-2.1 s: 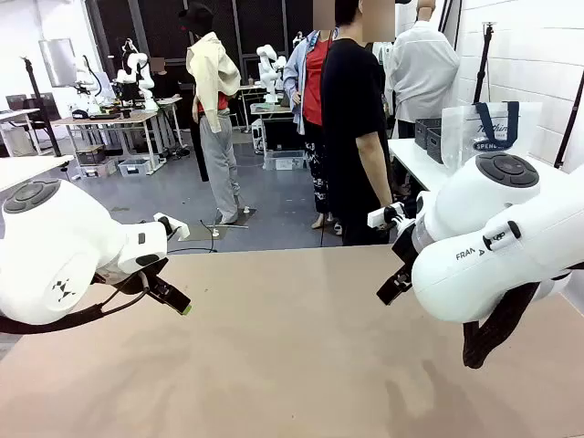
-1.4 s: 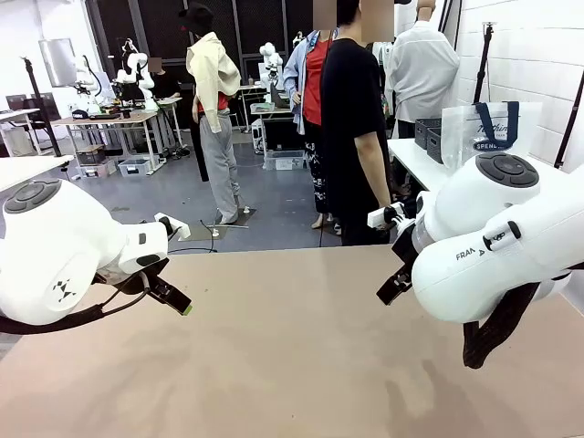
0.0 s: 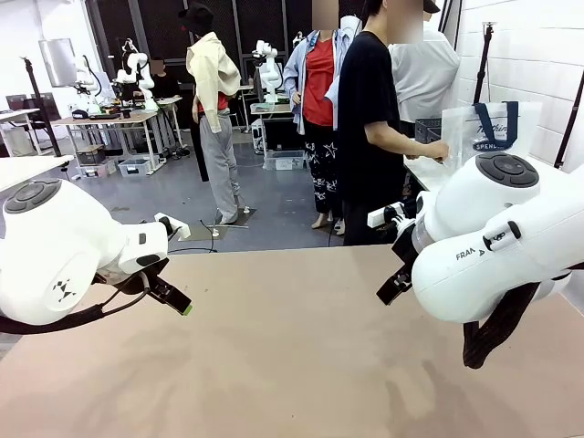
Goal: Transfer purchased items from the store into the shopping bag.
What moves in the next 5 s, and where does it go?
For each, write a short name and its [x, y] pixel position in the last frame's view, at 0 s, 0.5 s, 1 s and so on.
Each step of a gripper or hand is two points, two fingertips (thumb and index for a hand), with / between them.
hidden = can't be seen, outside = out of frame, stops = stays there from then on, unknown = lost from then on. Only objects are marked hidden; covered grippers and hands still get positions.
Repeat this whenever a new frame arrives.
translucent white shopping bag with navy handles: [490, 141] [480, 140] [467, 140] [425, 151] [358, 170] [320, 217] [297, 262] [293, 272] stops
hand on the left: [444, 148]/[448, 155] [433, 141]/[436, 148] [418, 139]/[425, 145] [381, 147]/[386, 156] [336, 157]/[335, 172] [305, 187]/[301, 200] [281, 218]/[276, 231] [280, 220]/[276, 234] [285, 216]/[281, 229] [290, 212]/[287, 224] outside
hand on the right: outside outside outside outside [382, 193]/[389, 206] [351, 234]/[357, 256] [337, 270]/[337, 291] [351, 261]/[351, 278] [372, 240]/[373, 254] [392, 219]/[395, 230] outside
robot's right gripper: [413, 279]/[383, 301] [413, 279]/[383, 301] [413, 279]/[383, 301] [413, 279]/[383, 301] [413, 279]/[383, 301] [413, 279]/[383, 301] [413, 279]/[383, 301] [413, 279]/[383, 301] [413, 279]/[383, 301] [413, 279]/[383, 301] [407, 266]/[375, 284]

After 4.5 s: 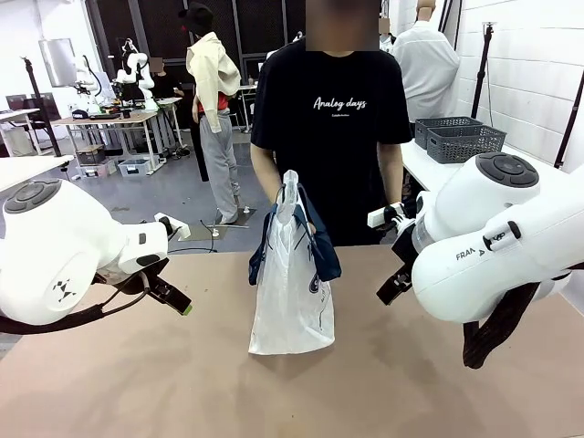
gray plastic basket: [465, 143] hidden hidden [465, 143] [465, 143] [465, 143] [464, 144] [464, 144] [477, 129] [474, 122] [471, 126]
hand on the left: [290, 212]/[287, 224] outside outside outside [356, 244]/[348, 251] [396, 234]/[386, 240] [404, 233]/[394, 240] [412, 233]/[401, 240] [411, 233]/[401, 239] [400, 234]/[390, 240] [382, 233]/[373, 239]
hand on the right: [392, 219]/[395, 230] outside outside outside [404, 160]/[400, 170] [428, 130]/[427, 143] [432, 131]/[430, 146] [435, 132]/[433, 148] [444, 118]/[444, 137] [438, 111]/[438, 133] [434, 113]/[430, 131]
robot's left gripper: [187, 311]/[158, 293] [194, 306]/[166, 291] [206, 258]/[181, 243] [236, 209]/[205, 204] [254, 195]/[222, 191] [251, 196]/[219, 193] [260, 187]/[224, 192] [266, 189]/[228, 199] [271, 192]/[233, 203] [279, 194]/[240, 208] [284, 206]/[245, 221]
robot's right gripper: [413, 279]/[383, 301] [407, 266]/[375, 284] [403, 231]/[370, 245] [383, 173]/[345, 178] [368, 166]/[331, 171] [368, 162]/[331, 167] [341, 181]/[301, 183] [327, 190]/[286, 193] [333, 193]/[292, 195] [338, 198]/[297, 196] [337, 201]/[295, 199]

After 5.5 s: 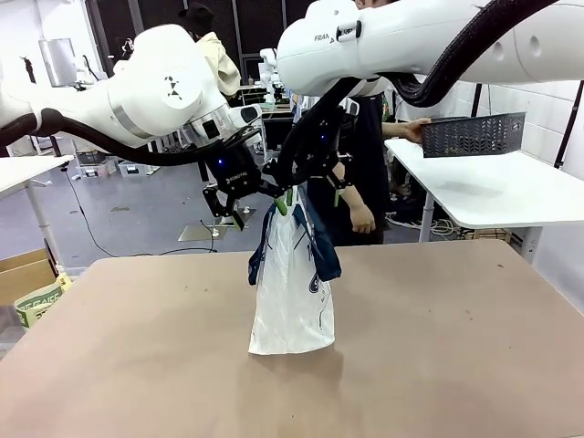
translucent white shopping bag with navy handles: [292, 274] [292, 274] [292, 272] [292, 261] [291, 258] stops
gray plastic basket: [472, 136] [468, 169] [461, 205] [453, 245] [452, 270] [455, 285] stops
brown spiral notebook: hidden hidden [464, 207] [454, 244] [451, 269] [454, 285] [456, 287] [456, 263] [455, 221] [448, 198] [438, 188]
yellow tape measure: hidden hidden hidden hidden [410, 278] [411, 289] stops
yellow pencils: hidden hidden hidden [414, 280] [417, 306] [421, 323] stops
hand on the left: [373, 225]/[366, 232] [360, 222]/[353, 231] [341, 224]/[338, 234] [379, 198]/[376, 224] [391, 212]/[384, 234] [389, 227]/[383, 247] [420, 256]/[409, 271] [428, 245]/[417, 257] [416, 206]/[410, 216] [406, 186]/[404, 196] [399, 180]/[398, 191]
hand on the right: [430, 120]/[423, 139] [426, 140]/[412, 157] [427, 165]/[423, 180] [429, 193]/[426, 209] [419, 211]/[417, 227] [415, 220]/[413, 237] [416, 201]/[413, 219] [422, 222]/[430, 236] [430, 275]/[459, 281] [433, 295]/[470, 300] [433, 294]/[470, 301]
robot's left gripper: [284, 215]/[244, 229] [283, 216]/[245, 229] [275, 223]/[253, 230] [253, 229]/[250, 230] [224, 236]/[223, 236] [218, 233]/[217, 233] [221, 234]/[221, 234] stops
robot's right gripper: [332, 206]/[290, 205] [331, 210]/[290, 209] [325, 220]/[304, 220] [325, 212]/[325, 212] [348, 209]/[347, 209] [363, 209]/[363, 209] [357, 212]/[356, 212] stops

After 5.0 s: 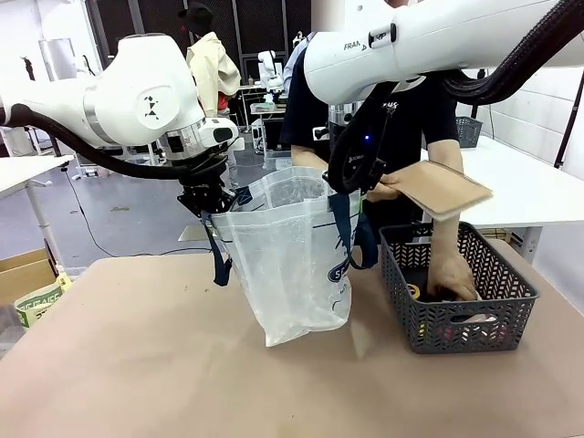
brown spiral notebook: [438, 188] [377, 152] [308, 111] [296, 140] [284, 168] [272, 196] [287, 242] hidden hidden hidden hidden
dark stapler: [447, 297] [435, 239] [412, 149] [371, 162] [329, 175] [287, 188] [299, 196] hidden hidden hidden hidden
hand on the left: [399, 180]/[398, 191] [340, 142]/[339, 153] [280, 93]/[278, 104] [276, 111]/[278, 120] [273, 128]/[278, 137] [269, 146]/[277, 153] [285, 178]/[293, 183] [281, 126]/[286, 118] [345, 161]/[347, 171] [375, 204]/[373, 215] [404, 247]/[400, 259]
hand on the right: [433, 294]/[470, 301] [424, 235]/[443, 247] [407, 140]/[402, 161] [369, 155]/[372, 173] [331, 171]/[341, 185] [293, 186]/[310, 197] [298, 193]/[308, 200] [299, 107]/[288, 117] [389, 155]/[385, 173] [411, 196]/[414, 211] [432, 237]/[443, 248]
robot's right gripper: [356, 212]/[355, 212] [356, 212]/[355, 212] [356, 212]/[355, 212] [356, 212]/[355, 212] [355, 213]/[355, 213] [354, 213]/[354, 213] [355, 213]/[355, 214] [358, 214]/[358, 215] [359, 215]/[358, 215] [365, 216]/[364, 216] [371, 215]/[371, 215]

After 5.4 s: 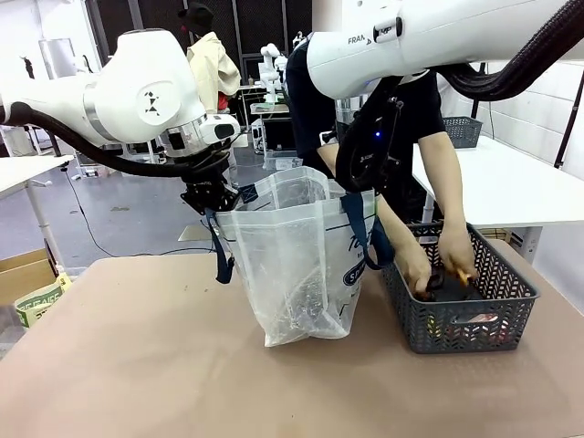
yellow utility knife: [460, 272] [468, 200] [475, 128] [467, 132] [451, 121] [434, 102] hidden hidden hidden hidden hidden
yellow tape measure: [413, 291] [410, 282] [407, 272] [405, 268] [412, 236] [374, 161] [297, 111] [290, 100] hidden hidden hidden
black scissors: [429, 287] [422, 286] [414, 284] [413, 282] [420, 235] [373, 136] [283, 91] [275, 91] hidden hidden hidden
hand on the left: [428, 282]/[421, 295] [418, 273]/[418, 288] [408, 265]/[416, 281] [406, 261]/[410, 278] [418, 221]/[418, 239] [378, 135]/[377, 153] [286, 87]/[289, 104] [279, 79]/[282, 94] [280, 85]/[282, 100] [286, 101]/[287, 116] [293, 117]/[291, 132]
hand on the right: [450, 270]/[466, 278] [465, 192]/[484, 198] [481, 114]/[501, 118] [472, 119]/[492, 123] [453, 106]/[470, 112] [433, 84]/[445, 89] outside [281, 181]/[292, 195] [303, 173]/[311, 188] [339, 161]/[342, 176] [376, 148]/[372, 164]

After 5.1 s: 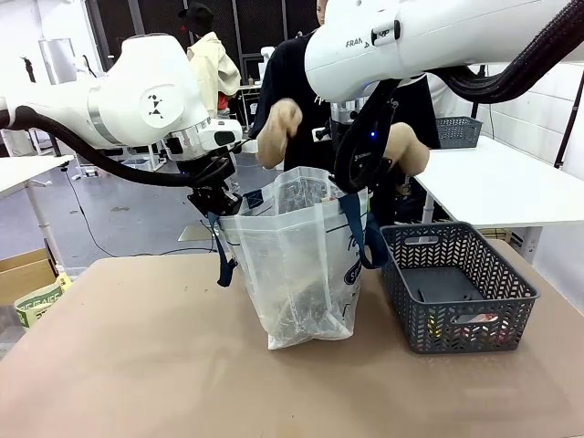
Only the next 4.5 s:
yellow pencils: [432, 324] [432, 324] [432, 324] [431, 316] [428, 296] [419, 257] [373, 175] [301, 134] [289, 212] hidden
white marker with red cap: [480, 321] [480, 321] [480, 321] [479, 321] [476, 320] [474, 318] [462, 296] [411, 192] [321, 127] [296, 130]
hand on the left: [294, 120]/[292, 135] [346, 189]/[341, 201] [399, 258]/[391, 267] [431, 293]/[421, 300] [432, 276]/[423, 285] [422, 238]/[412, 251] [372, 171]/[371, 182] [304, 125]/[305, 140] [294, 173]/[288, 197] [281, 148]/[287, 183]
hand on the right: [383, 146]/[379, 162] [410, 208]/[412, 223] [437, 270]/[445, 284] [452, 305]/[465, 320] [448, 301]/[464, 319] [445, 299]/[465, 317] [438, 283]/[458, 299] [405, 182]/[420, 199] [320, 111]/[314, 124] [299, 109]/[292, 129]

